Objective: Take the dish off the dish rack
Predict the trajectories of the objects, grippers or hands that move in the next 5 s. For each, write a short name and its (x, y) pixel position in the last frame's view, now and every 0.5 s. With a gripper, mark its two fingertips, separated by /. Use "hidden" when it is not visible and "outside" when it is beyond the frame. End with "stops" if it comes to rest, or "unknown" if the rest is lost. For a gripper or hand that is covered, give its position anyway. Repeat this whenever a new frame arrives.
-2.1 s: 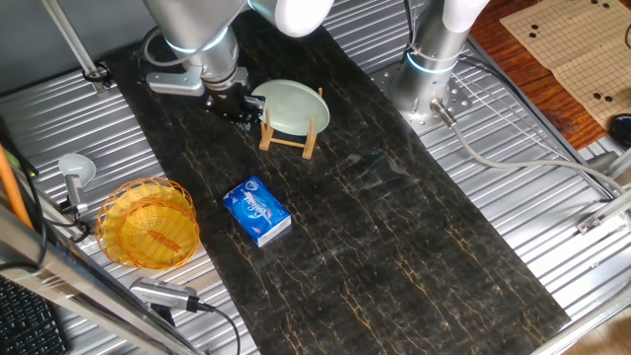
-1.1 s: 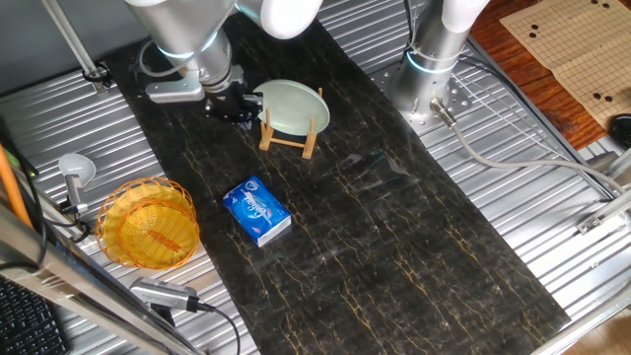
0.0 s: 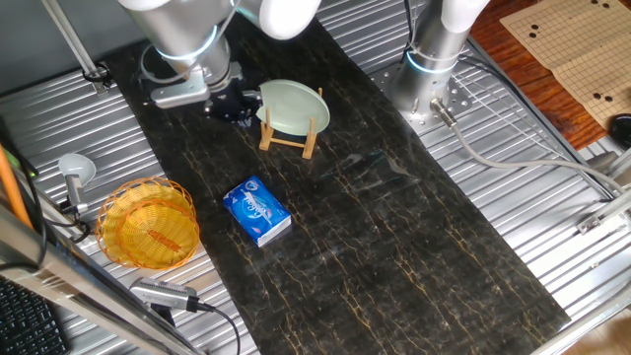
gripper: (245, 123)/(245, 123) (244, 122)/(244, 122) (244, 122)/(244, 122) (243, 122)/(243, 122) (254, 119)/(254, 119) (265, 102)/(260, 107) (271, 86)/(260, 100) (276, 83)/(266, 98) (282, 80)/(273, 95) (285, 80)/(276, 94) (288, 80)/(279, 95)

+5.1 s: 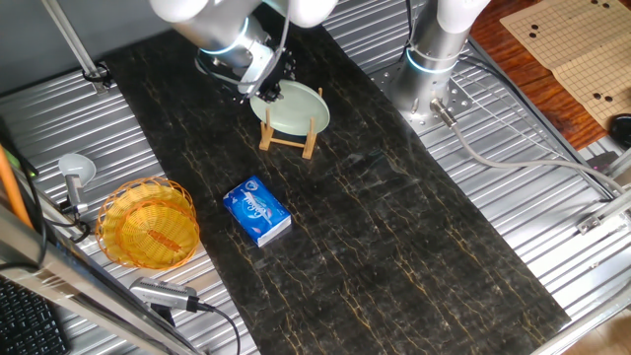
pale green dish: (291, 106) (291, 106) (289, 108) (289, 108) (285, 111) (284, 112) (282, 112) (281, 113) (280, 115) stops
wooden dish rack: (293, 128) (293, 128) (291, 129) (291, 129) (286, 130) (285, 130) (283, 130) stops
gripper: (288, 80)/(279, 95) (289, 81)/(280, 94) (288, 84)/(283, 90) (289, 83)/(284, 90) (288, 85)/(285, 89) (288, 85)/(286, 88) (288, 85)/(286, 87) (287, 86)/(285, 89) (284, 90)/(283, 93) stops

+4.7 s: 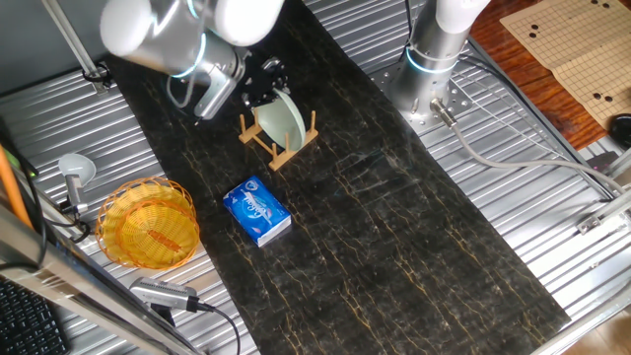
pale green dish: (279, 118) (279, 118) (278, 118) (278, 118) (280, 116) (280, 112) (279, 106) (275, 101) (271, 100) (263, 102) (257, 107)
gripper: (282, 93)/(281, 95) (283, 93)/(282, 95) (282, 93)/(281, 95) (282, 91)/(281, 93) (285, 88)/(284, 89) (285, 82)/(284, 84) (279, 76)/(278, 78) (273, 72)/(272, 74) (270, 72)/(269, 73) (264, 75)/(262, 76) (266, 83)/(264, 84)

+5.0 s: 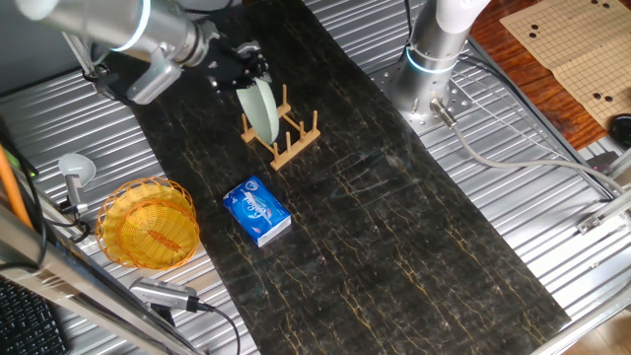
pale green dish: (257, 107) (252, 112) (248, 116) (244, 119) (232, 122) (216, 135) (206, 146) (197, 156) (199, 160) (202, 167) (209, 174)
gripper: (266, 81)/(264, 82) (263, 86)/(261, 87) (266, 91)/(264, 92) (266, 96)/(264, 96) (256, 105)/(254, 106) (241, 120)/(239, 121) (235, 131)/(232, 131) (226, 145)/(224, 145) (226, 149)/(224, 150) (227, 158)/(225, 158) (232, 164)/(229, 164)

